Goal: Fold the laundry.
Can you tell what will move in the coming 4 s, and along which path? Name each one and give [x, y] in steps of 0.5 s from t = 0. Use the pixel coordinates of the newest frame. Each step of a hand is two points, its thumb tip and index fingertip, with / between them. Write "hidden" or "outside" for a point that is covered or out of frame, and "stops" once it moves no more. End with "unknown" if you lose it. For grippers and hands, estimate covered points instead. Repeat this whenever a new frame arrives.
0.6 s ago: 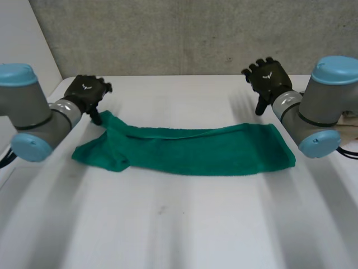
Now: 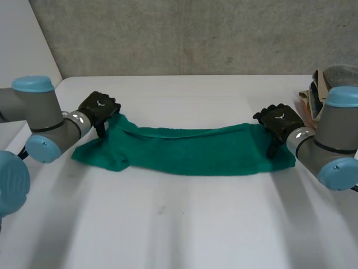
green towel: [182, 149] [183, 124] [184, 99] [185, 75] [185, 118] [187, 136] [184, 109] [179, 71] [174, 33]
left robot hand: [102, 136]/[117, 110] [88, 99]/[101, 76] [74, 61]/[85, 42] [60, 24]/[68, 8] [74, 106]/[86, 84] [71, 138]/[87, 114] outside outside outside
right robot hand: [270, 156]/[255, 117] [271, 121]/[260, 86] [273, 87]/[264, 55] [274, 52]/[268, 24] [261, 134]/[253, 112] [272, 174]/[262, 156] [287, 140]/[277, 123] [300, 89]/[293, 73] [314, 39]/[308, 23]

